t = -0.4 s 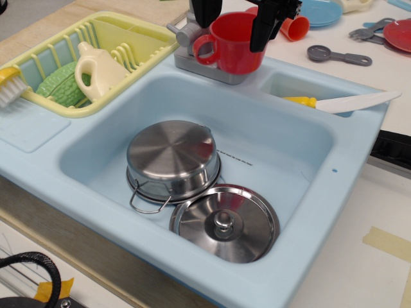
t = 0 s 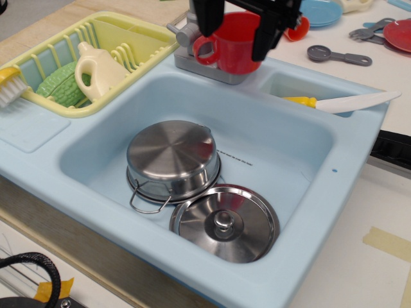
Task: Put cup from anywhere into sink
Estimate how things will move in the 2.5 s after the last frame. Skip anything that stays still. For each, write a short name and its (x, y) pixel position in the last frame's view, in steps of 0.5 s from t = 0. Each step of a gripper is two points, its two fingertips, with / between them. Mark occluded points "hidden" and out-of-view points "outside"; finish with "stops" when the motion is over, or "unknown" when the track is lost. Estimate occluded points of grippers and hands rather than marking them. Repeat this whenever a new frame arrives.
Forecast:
red cup with handle: (234, 43) (240, 38) (237, 36) (245, 39) (235, 59) (247, 101)
black robot gripper: (207, 35)/(258, 60) (233, 32)/(275, 52) (242, 44)/(268, 59) (258, 58)/(273, 68) (256, 81)/(274, 90) (268, 125)/(287, 135)

